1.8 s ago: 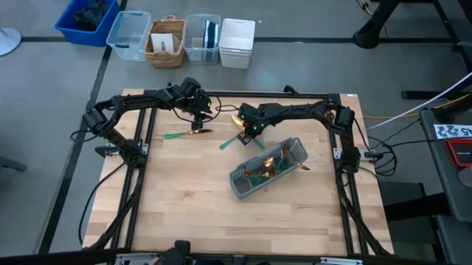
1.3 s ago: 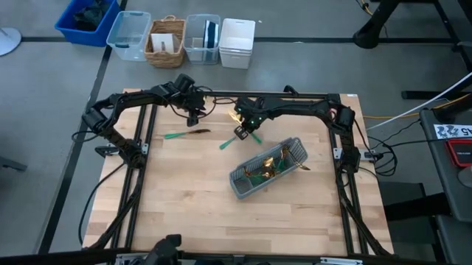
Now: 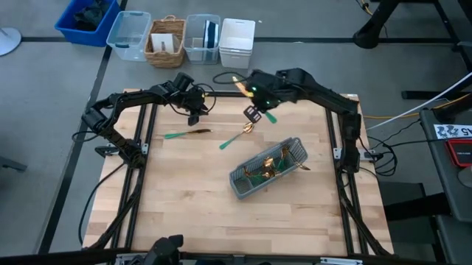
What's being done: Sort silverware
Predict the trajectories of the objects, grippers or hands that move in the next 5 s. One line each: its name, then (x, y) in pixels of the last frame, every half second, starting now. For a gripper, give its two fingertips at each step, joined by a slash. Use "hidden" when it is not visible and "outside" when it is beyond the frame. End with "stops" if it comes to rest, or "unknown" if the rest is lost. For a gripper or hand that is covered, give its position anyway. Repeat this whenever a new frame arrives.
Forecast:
gold knife with green handle: (254, 99) (270, 113) (283, 126) (291, 141) (296, 143) (298, 147) (295, 152) stops
robot's left gripper: (208, 111)/(208, 114) (210, 110)/(210, 114) (214, 117)/(215, 120) (217, 122)/(217, 126) (218, 124)/(218, 128) (218, 124)/(218, 128) (218, 124)/(218, 128) (214, 124)/(214, 128) (192, 125)/(192, 129) (183, 131)/(184, 134) (186, 130)/(187, 133)
robot's right gripper: (257, 105)/(259, 104) (271, 112)/(272, 111) (285, 130)/(286, 129) (290, 141)/(291, 140) (296, 143)/(298, 143) (297, 147)/(300, 145) (298, 148)/(301, 147) (297, 153)/(299, 151) (291, 153)/(293, 150) (288, 148)/(289, 144) (288, 132)/(290, 128)

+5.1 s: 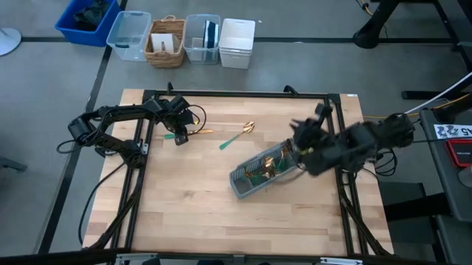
gold knife with green handle: (188, 133) (188, 133) (188, 133) (188, 133) (187, 132) (196, 130) (206, 126) (219, 122) stops
robot's left gripper: (186, 130)/(187, 133) (186, 130)/(186, 134) (186, 130)/(186, 134) (184, 132)/(185, 135) (184, 133)/(184, 133) (187, 133)/(188, 134) (202, 128)/(203, 129) (215, 114)/(215, 115) (219, 117)/(220, 119) (223, 120)/(225, 124) (221, 120)/(224, 124)
robot's right gripper: (291, 124)/(292, 121) (302, 109)/(303, 105) (280, 121)/(281, 118) (279, 118)/(280, 115) (277, 120)/(277, 117) (277, 121)/(277, 118) (277, 121)/(277, 118) (277, 118)/(277, 116) (273, 114)/(274, 112) (269, 117)/(269, 115) (269, 117)/(269, 115)

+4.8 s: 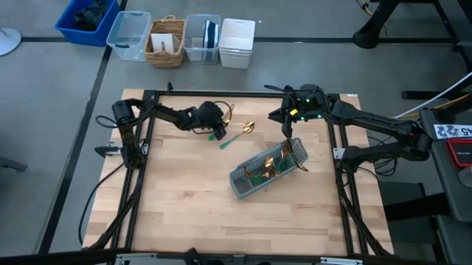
gold knife with green handle: (222, 122) (221, 123) (219, 124) (217, 128) (218, 130) (221, 131) (224, 133) stops
robot's left gripper: (223, 120)/(226, 124) (218, 123)/(219, 125) (218, 127)/(219, 128) (217, 128)/(217, 129) (218, 130)/(219, 131) (223, 131)/(223, 132) (226, 128)/(227, 129) (227, 130)/(228, 134) (224, 132)/(225, 136) (226, 134)/(227, 138) (221, 137)/(222, 139)

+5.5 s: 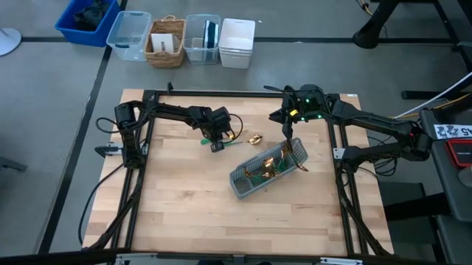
robot's left gripper: (219, 138)/(219, 139) (221, 134)/(222, 134) (224, 132)/(224, 134) (223, 130)/(224, 134) (224, 129)/(226, 133) (220, 133)/(221, 135) (214, 138)/(215, 140) (218, 140)/(218, 141) (219, 138)/(219, 139) (220, 138)/(220, 138) (222, 142)/(222, 142)

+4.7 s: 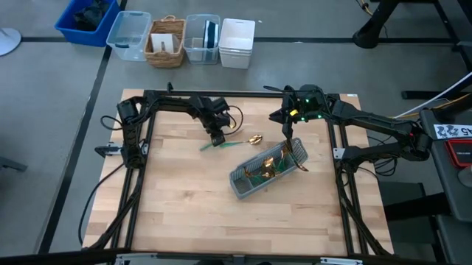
gold knife with green handle: (222, 140) (223, 143) (223, 144) (223, 142) (222, 142) (220, 141) (217, 140) (212, 140) stops
robot's left gripper: (221, 139)/(221, 139) (221, 141)/(221, 141) (221, 140)/(221, 141) (222, 138)/(223, 141) (221, 134)/(223, 137) (218, 137)/(220, 139) (212, 138)/(213, 141) stops

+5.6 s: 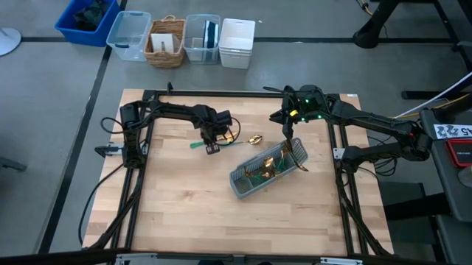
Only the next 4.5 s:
gold knife with green handle: (214, 140) (219, 138) (222, 138) stops
robot's left gripper: (210, 140)/(210, 141) (215, 135)/(215, 135) (224, 133)/(224, 136) (223, 134)/(223, 137) (219, 137)/(220, 140) (222, 138)/(222, 138) (223, 135)/(224, 136) (224, 133)/(225, 137) (225, 133)/(226, 137) (219, 136)/(219, 140)

